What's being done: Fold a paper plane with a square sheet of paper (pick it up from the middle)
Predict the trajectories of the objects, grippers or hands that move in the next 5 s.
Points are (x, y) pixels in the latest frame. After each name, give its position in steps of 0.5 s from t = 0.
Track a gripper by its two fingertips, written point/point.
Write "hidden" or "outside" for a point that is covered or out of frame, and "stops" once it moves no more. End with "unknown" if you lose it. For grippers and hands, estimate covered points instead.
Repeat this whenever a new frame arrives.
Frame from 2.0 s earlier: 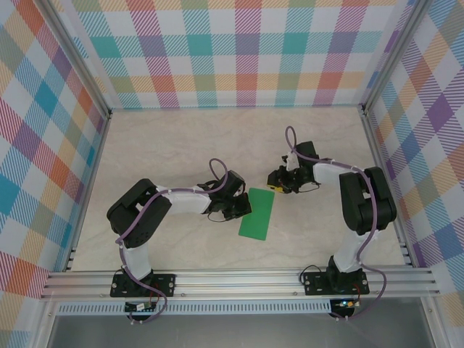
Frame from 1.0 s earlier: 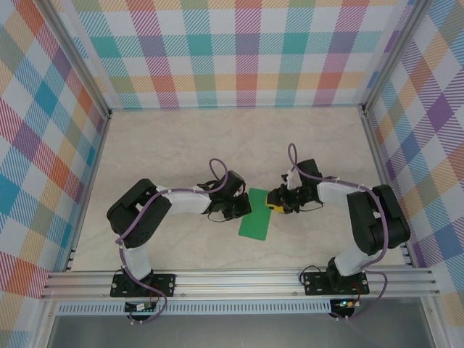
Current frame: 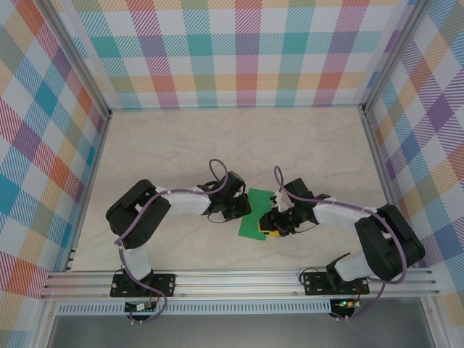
robot's left gripper: (249, 213)/(249, 213) (248, 213)/(248, 213) (245, 217)/(245, 217) (241, 216)/(243, 215) (235, 212)/(240, 210) (227, 208)/(234, 205) (222, 207)/(231, 204) (218, 205)/(227, 200) (224, 211)/(232, 207) (227, 212)/(235, 208) (230, 215)/(239, 212)
robot's right gripper: (258, 230)/(264, 233) (257, 238)/(263, 240) (261, 230)/(270, 233) (267, 229)/(280, 234) (269, 222)/(282, 227) (265, 211)/(277, 216) (261, 206)/(272, 210) (262, 203)/(270, 207) (260, 205)/(266, 208) stops

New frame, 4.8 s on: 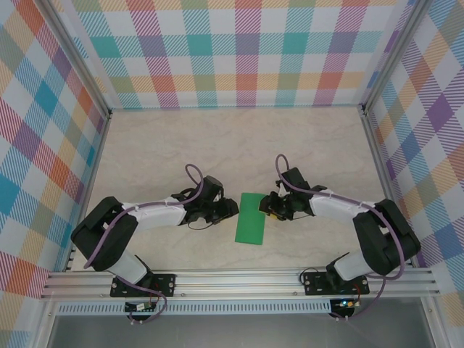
robot's left gripper: (229, 216)/(237, 212) (234, 217)/(242, 214) (234, 216)/(242, 213) (234, 217)/(242, 214) (234, 217)/(242, 214) (235, 217)/(242, 214) (236, 217)/(243, 214) (238, 222)/(245, 218) (237, 222)/(245, 218) (238, 221)/(247, 217) (240, 220)/(249, 216)

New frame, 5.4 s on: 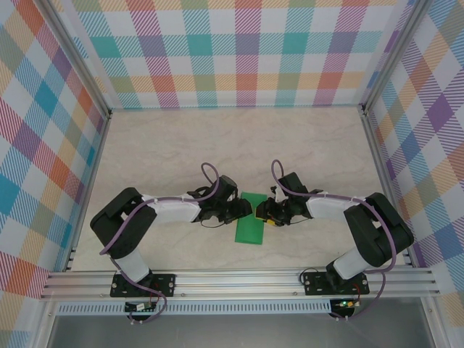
robot's left gripper: (240, 216)/(250, 212) (243, 214)/(250, 211) (242, 215)/(249, 213) (245, 209)/(251, 206) stops
robot's right gripper: (256, 217)/(263, 220) (257, 215)/(266, 219) (266, 212)/(279, 217) (273, 218)/(290, 226) (274, 229)/(290, 235) (256, 238)/(272, 230) (241, 243)/(258, 229) (243, 238)/(261, 227) (252, 236)/(271, 227) (236, 241)/(252, 229) (237, 239)/(250, 230)

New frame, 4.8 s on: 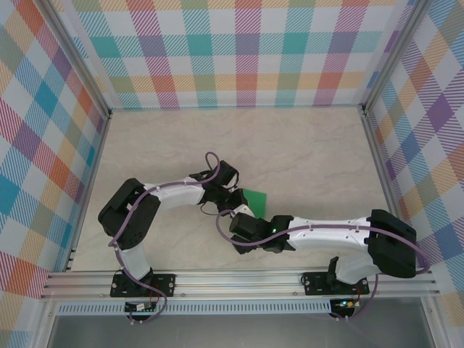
robot's left gripper: (245, 211)/(247, 210) (246, 210)/(247, 209) (244, 211)/(246, 210) (244, 211)/(247, 210) (235, 208)/(246, 204) (233, 208)/(242, 205) (240, 215)/(246, 214) (239, 219)/(244, 217) (244, 215)/(248, 214) stops
robot's right gripper: (237, 240)/(252, 230) (239, 238)/(250, 230) (242, 234)/(247, 230) (249, 232)/(251, 232) (253, 230)/(255, 230) (260, 224)/(262, 224) (260, 222)/(263, 221) (261, 219)/(264, 219) (260, 218)/(263, 218) (260, 214)/(267, 213) (254, 238)/(265, 232)

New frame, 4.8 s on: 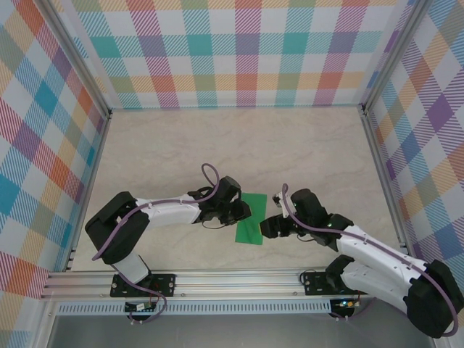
robot's right gripper: (259, 227)/(270, 222) (250, 238)/(260, 234) (250, 233)/(252, 232) (253, 230)/(253, 230) (258, 224)/(258, 224) (261, 223)/(261, 223) (262, 222)/(262, 222) (263, 221)/(263, 221) (263, 221)/(264, 220) (256, 222)/(264, 221) (252, 221)/(261, 222)

